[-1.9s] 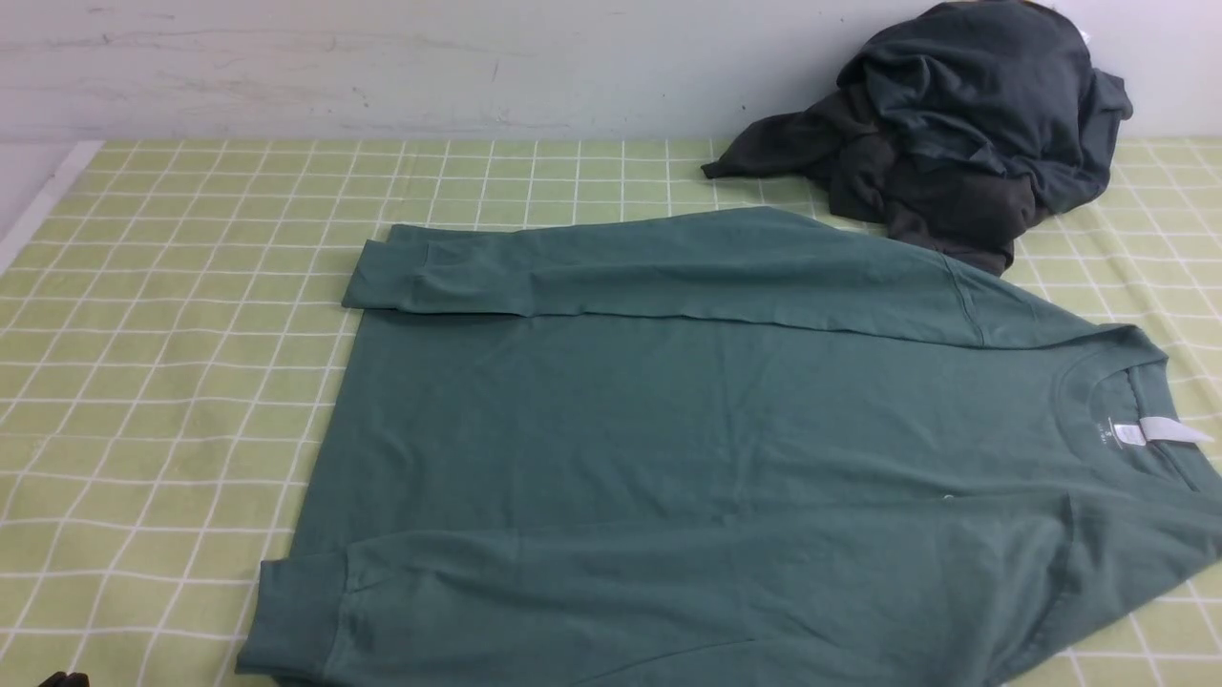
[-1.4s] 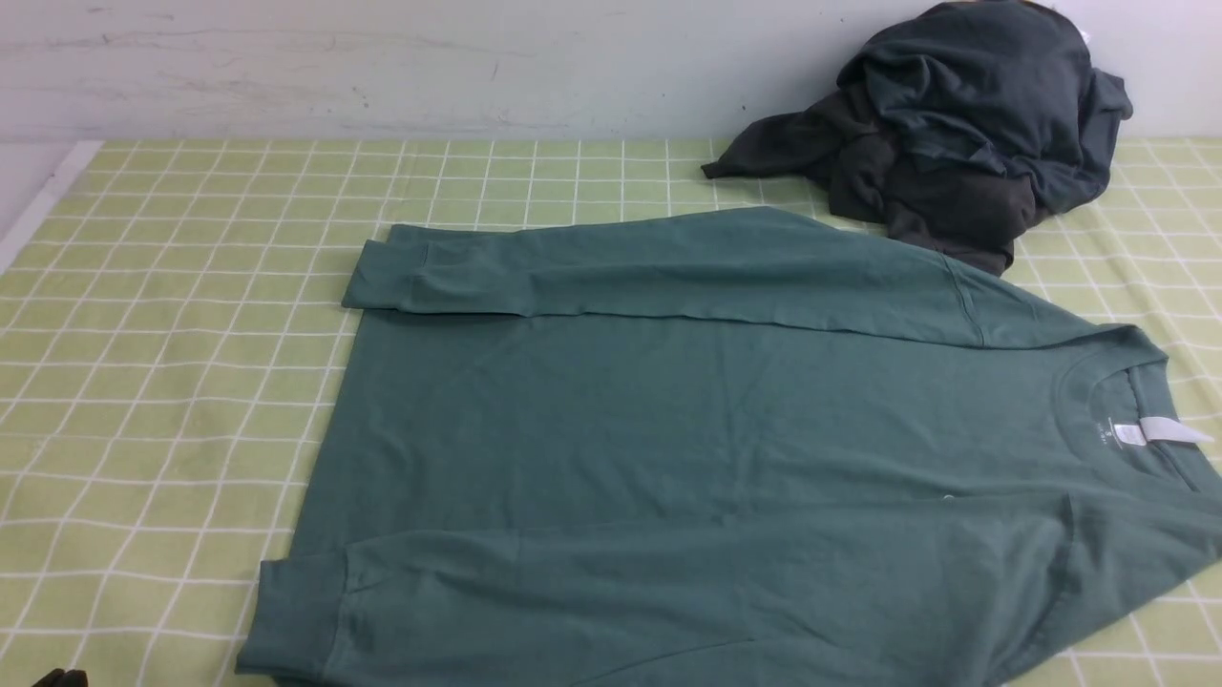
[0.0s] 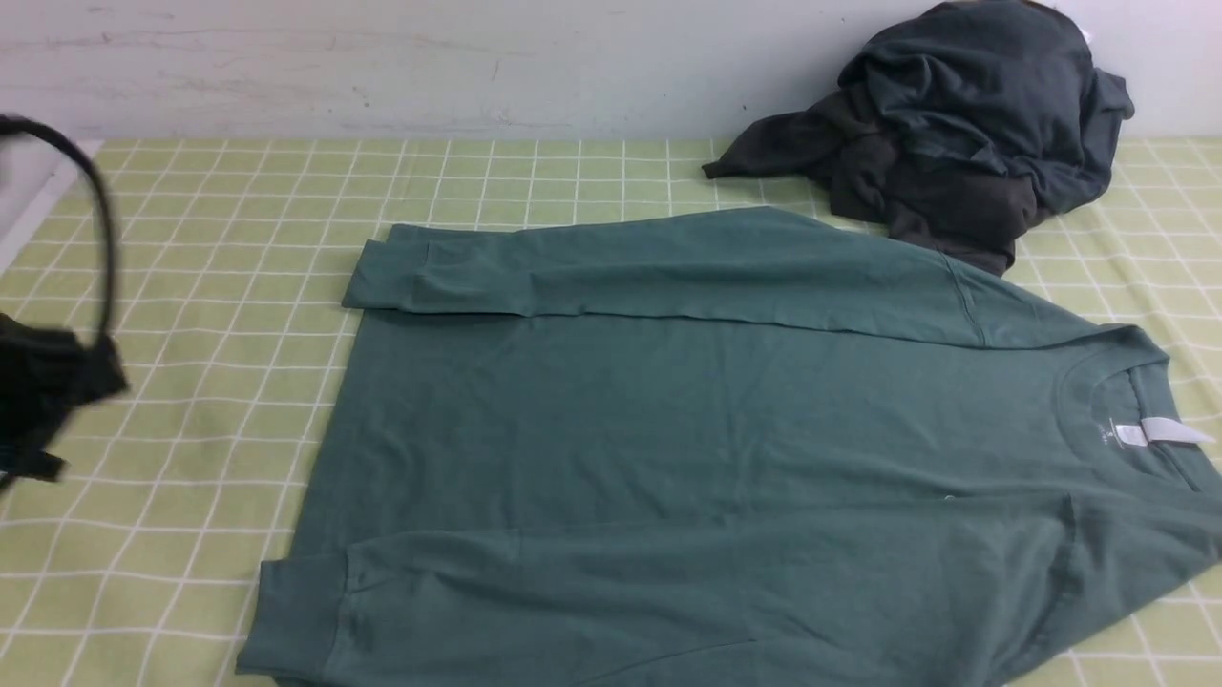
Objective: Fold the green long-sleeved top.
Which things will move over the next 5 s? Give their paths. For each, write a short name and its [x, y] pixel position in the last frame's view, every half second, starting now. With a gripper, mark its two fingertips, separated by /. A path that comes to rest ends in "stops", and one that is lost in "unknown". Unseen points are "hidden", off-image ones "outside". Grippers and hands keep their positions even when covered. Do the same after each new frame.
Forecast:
robot's left gripper: [81, 355]/[81, 355] [258, 575]/[289, 576] [273, 568]/[280, 569] [335, 401]/[335, 401] [356, 257]/[356, 257] [342, 259]/[366, 262] [363, 291]/[366, 292] [345, 256]/[348, 256] [347, 290]/[375, 291] [353, 256]/[353, 256] [293, 329]/[293, 329]
robot's right gripper: outside [984, 621]/[984, 621] [957, 629]/[957, 629] stops

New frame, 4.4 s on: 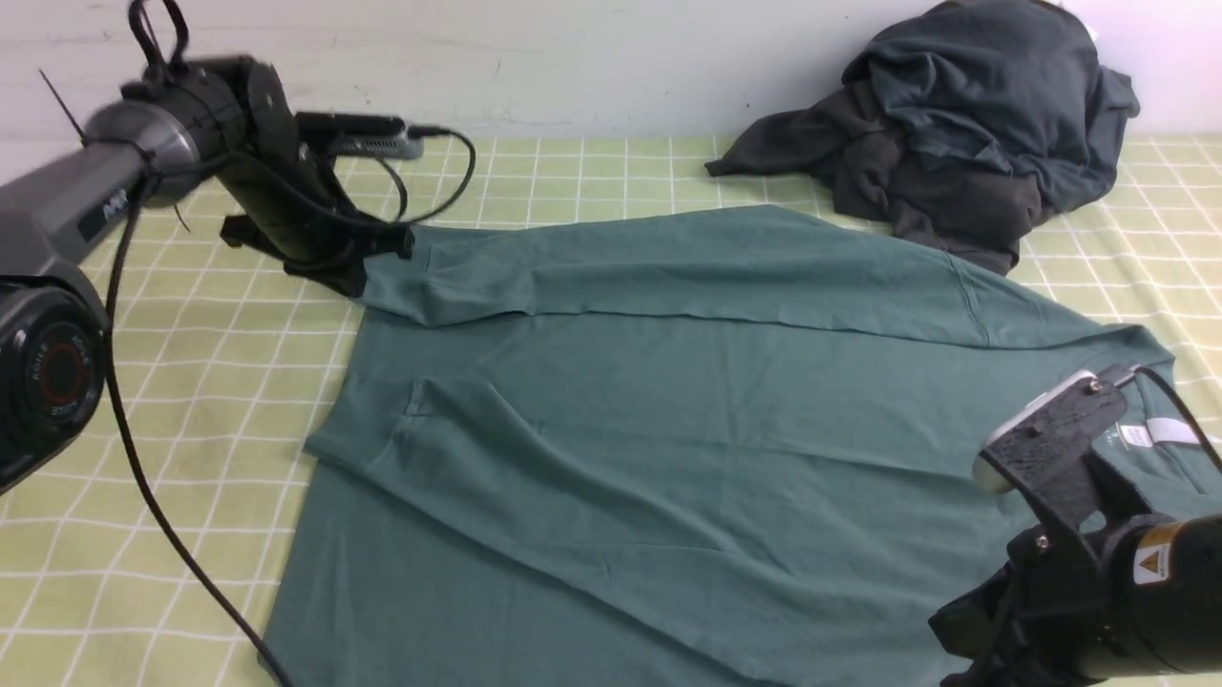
robot's left gripper: [359, 284]/[359, 284] [322, 252]/[322, 252] [303, 462]/[304, 462] [336, 391]/[384, 399] [385, 431]/[395, 432] [350, 414]/[352, 414] [306, 445]/[330, 451] outside outside outside [334, 580]/[335, 582]
robot's right gripper: [948, 630]/[948, 630] [952, 629]/[952, 629] [959, 620]/[959, 619] [995, 328]/[1038, 320] [919, 422]/[964, 415] [887, 362]/[931, 344] [897, 368]/[942, 349] [894, 565]/[933, 541] [877, 545]/[916, 523] [872, 543]/[911, 520] [890, 496]/[902, 461]

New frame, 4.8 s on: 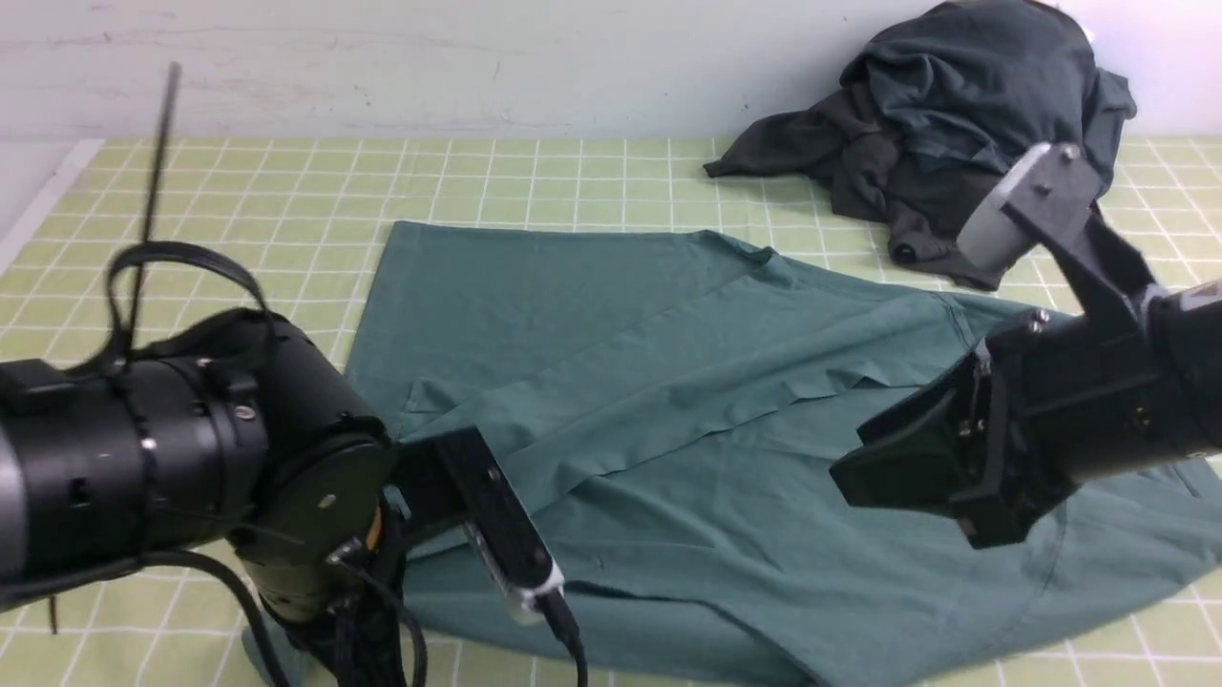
green long-sleeved top: [726, 464] [727, 457] [729, 451] [716, 448] [714, 407] [729, 373] [735, 366] stops
robot's left gripper: [344, 622]/[345, 623] [332, 567]/[333, 568] [340, 579]/[341, 580] [309, 624]/[310, 624] [358, 384]/[358, 384] [442, 216]/[446, 219] [408, 185]/[458, 205] [498, 293]/[498, 293] [445, 221]/[445, 221] [278, 434]/[278, 434] [247, 591]/[247, 591]
robot's right gripper: [847, 478]/[870, 446] [1024, 597]/[1030, 536] [1045, 661]/[1039, 611] [1086, 585]/[1088, 581] [1069, 379]/[1071, 375] [980, 330]/[987, 324] [920, 312]/[951, 296] [795, 301]/[795, 301] [880, 216]/[890, 212] [1133, 309]/[1157, 308] [1195, 421]/outside

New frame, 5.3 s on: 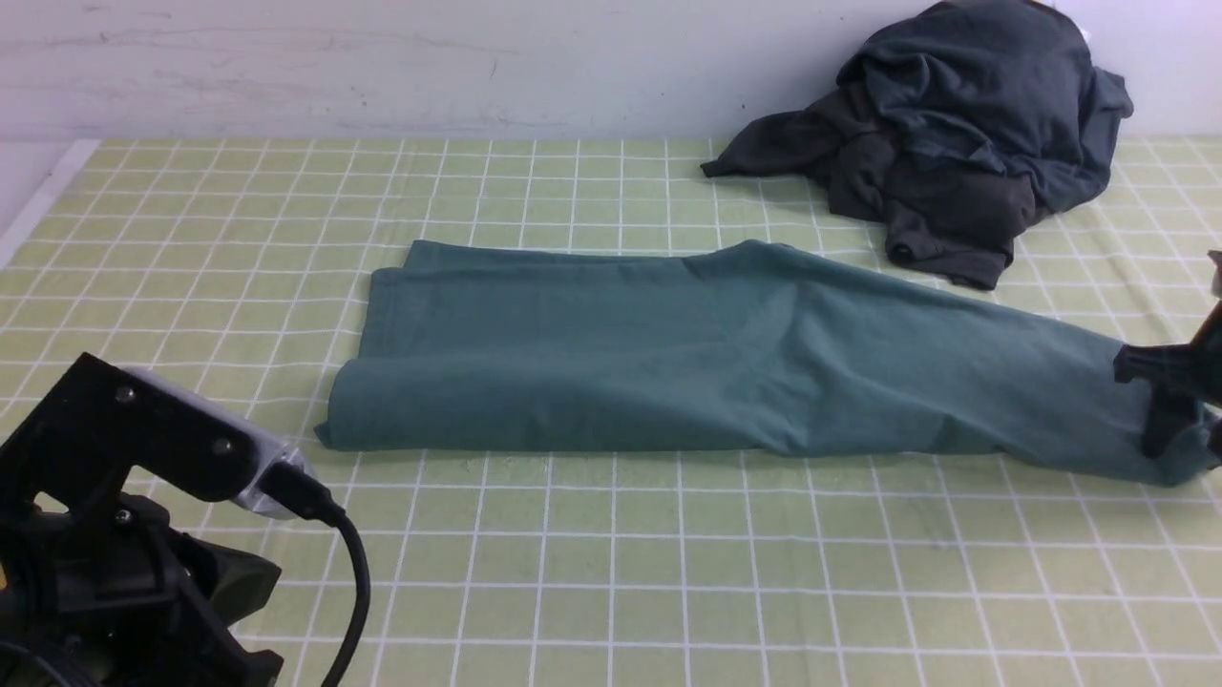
green long-sleeved top: [735, 359] [775, 349] [767, 349] [676, 370] stops
robot's left gripper: [259, 586]/[259, 586] [228, 554]/[228, 554] [218, 521]/[218, 521] [219, 536]/[219, 536] [219, 523]/[220, 523] [221, 505]/[221, 505] [205, 501]/[205, 501] stops
robot's right gripper: [1151, 458]/[1205, 468] outside [844, 59]/[850, 58] [504, 290]/[529, 280] [560, 185]/[605, 156] [470, 394]/[479, 388] [604, 301]/[613, 292] [854, 488]/[862, 480] [954, 303]/[967, 297] [1121, 429]/[1136, 421] [1101, 617]/[1115, 606]

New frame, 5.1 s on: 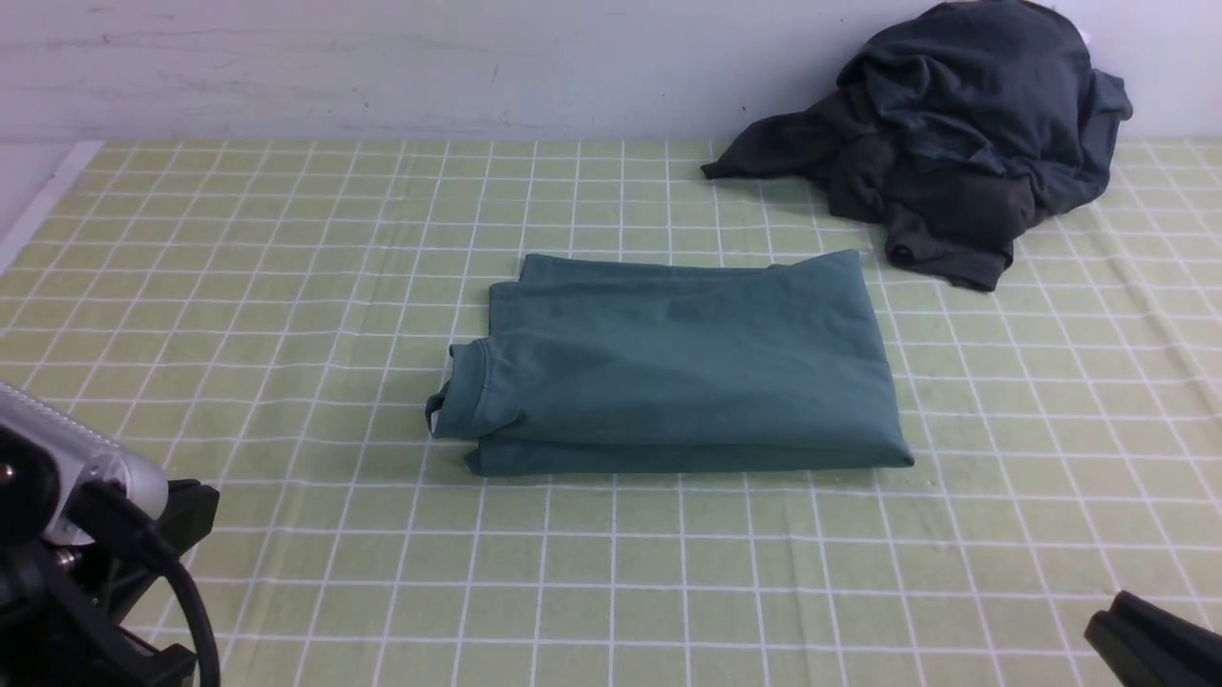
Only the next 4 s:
robot's left gripper: [200, 510]/[200, 510] [200, 510]/[200, 510] [200, 512]/[200, 512] [200, 512]/[200, 512] [11, 611]/[12, 611] outside outside stops
robot's right gripper: [1109, 615]/[1123, 604] outside outside stops

